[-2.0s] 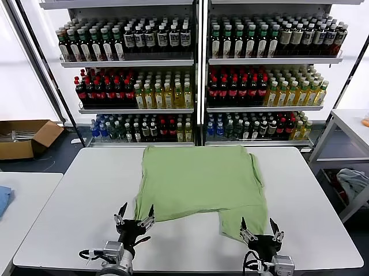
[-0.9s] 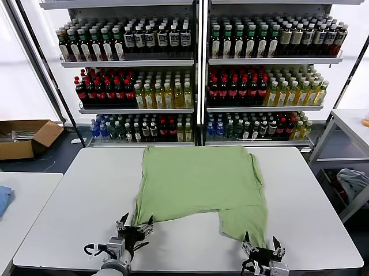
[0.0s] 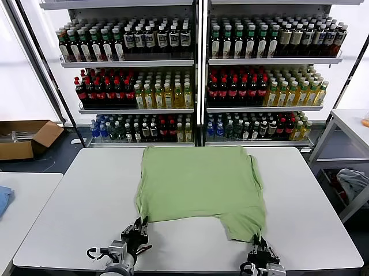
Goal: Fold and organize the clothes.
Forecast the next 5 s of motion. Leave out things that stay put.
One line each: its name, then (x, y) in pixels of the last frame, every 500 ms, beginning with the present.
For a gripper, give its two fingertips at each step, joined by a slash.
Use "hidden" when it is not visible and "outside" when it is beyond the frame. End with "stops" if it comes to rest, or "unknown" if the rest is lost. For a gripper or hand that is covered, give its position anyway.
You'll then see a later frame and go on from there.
green polo shirt: (202, 185) (201, 185) (200, 177) (198, 170) (198, 169) (198, 169) (198, 169) (198, 169) (198, 169) (198, 169) (198, 173)
robot's left gripper: (142, 219)/(145, 220) (145, 204)/(146, 204) (143, 184)/(145, 184) (147, 173)/(148, 173) (148, 170)/(149, 170) (139, 171)/(152, 170) (132, 177)/(153, 177) (132, 182)/(153, 183) (130, 185)/(151, 186) (136, 189)/(146, 189) (138, 192)/(139, 192)
robot's right gripper: (260, 235)/(258, 235) (258, 214)/(256, 214) (257, 183)/(255, 183) (249, 166)/(247, 166) (241, 160)/(238, 160) (245, 158)/(230, 157) (262, 172)/(240, 170) (270, 180)/(248, 178) (267, 186)/(246, 184) (261, 190)/(251, 188) (257, 193)/(255, 193)

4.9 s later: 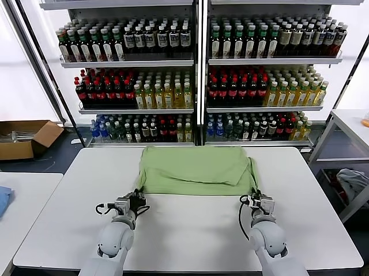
green polo shirt: (198, 170) (197, 183) (197, 195) (198, 199) (198, 203) (199, 207) stops
robot's left gripper: (139, 192)/(141, 192) (133, 198)/(134, 198) (126, 225)/(128, 225) (121, 226)/(136, 227) (118, 187)/(144, 188) (134, 168)/(155, 171) (135, 166)/(154, 168) (135, 170)/(153, 172) (135, 172)/(150, 174) (144, 176)/(148, 176) (147, 173)/(148, 173)
robot's right gripper: (257, 192)/(255, 192) (260, 203)/(258, 203) (266, 231)/(263, 231) (290, 219)/(270, 216) (281, 175)/(257, 177) (259, 153)/(239, 155) (245, 151)/(227, 152) (240, 156)/(223, 158) (238, 160)/(222, 161) (234, 163)/(228, 164) (232, 157)/(231, 158)

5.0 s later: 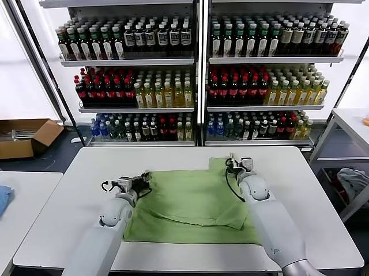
green polo shirt: (197, 206) (195, 205) (194, 208) (195, 215) (195, 219) (195, 220) (195, 220) (195, 220) (195, 220) (194, 220) (189, 219)
robot's left gripper: (147, 173)/(148, 173) (142, 168)/(143, 168) (141, 179)/(142, 179) (142, 198)/(143, 198) (138, 203)/(139, 203) (139, 204)/(141, 204) (129, 197)/(144, 200) (121, 201)/(144, 203) (119, 209)/(141, 208) (125, 215)/(137, 213) (121, 210)/(123, 210)
robot's right gripper: (232, 157)/(231, 158) (229, 152)/(228, 152) (241, 172)/(239, 172) (252, 194)/(251, 194) (257, 201)/(255, 201) (254, 209)/(252, 209) (262, 212)/(247, 212) (275, 197)/(249, 196) (274, 194)/(248, 192) (274, 192)/(248, 190) (274, 189)/(248, 188)

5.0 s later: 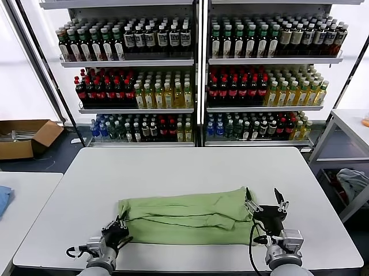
green polo shirt: (189, 219) (121, 212) (103, 209) (118, 210) (121, 210) (122, 210) (122, 210) (122, 210) (122, 210) (122, 210) (116, 210)
robot's left gripper: (121, 210)/(123, 210) (37, 188)/(39, 188) (73, 184)/(75, 185) (128, 191)/(129, 191) (146, 195)/(151, 196) (150, 200)/(168, 204) (144, 180)/(166, 180) (88, 187)/(112, 185) (84, 195)/(107, 194) (84, 204)/(105, 202) (94, 207)/(105, 206)
robot's right gripper: (274, 189)/(248, 188) (270, 188)/(244, 187) (278, 191)/(251, 189) (282, 197)/(255, 194) (280, 200)/(253, 198) (277, 201)/(251, 199) (271, 198)/(245, 197) (264, 195)/(238, 195) stops

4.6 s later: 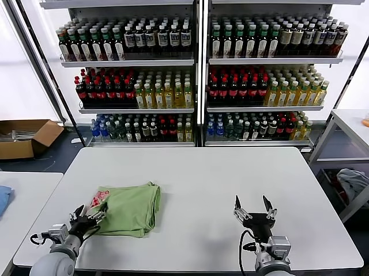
green polo shirt: (122, 210) (115, 210) (108, 209) (58, 196) (101, 197) (145, 200) (167, 204) (171, 206) (174, 205) (186, 204) (199, 202)
robot's left gripper: (85, 206)/(106, 204) (96, 207)/(104, 207) (83, 200)/(84, 199) (33, 176)/(35, 176) (111, 180)/(113, 181) (176, 194)/(178, 194) (191, 186)/(203, 188) (156, 181)/(179, 182) (132, 182)/(155, 181) (124, 183)/(148, 182) (123, 184)/(147, 183)
robot's right gripper: (263, 197)/(237, 196) (263, 196)/(237, 196) (262, 196)/(237, 195) (260, 196)/(234, 195) (266, 203)/(240, 201) (267, 207)/(241, 205) (260, 208)/(235, 206) (233, 205)/(211, 201) (214, 207)/(197, 204) (203, 208)/(197, 207) (219, 201)/(217, 201)

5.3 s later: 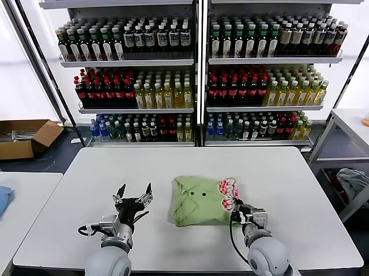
green polo shirt: (206, 201) (211, 201) (212, 201) (213, 202) stops
robot's left gripper: (126, 185)/(150, 184) (128, 189)/(151, 188) (128, 193)/(152, 191) (133, 195)/(156, 193) (133, 196)/(156, 195) (127, 198)/(151, 197) (128, 200)/(151, 198) (126, 201)/(150, 199) (128, 200)/(152, 198) stops
robot's right gripper: (237, 199)/(236, 199) (240, 196)/(225, 198) (232, 208)/(209, 210) (237, 221)/(214, 221) (235, 206)/(212, 207) (224, 176)/(202, 177) (220, 186)/(199, 187) (218, 190)/(198, 191) (225, 181)/(203, 182) (235, 187)/(214, 186) (237, 193)/(216, 190)

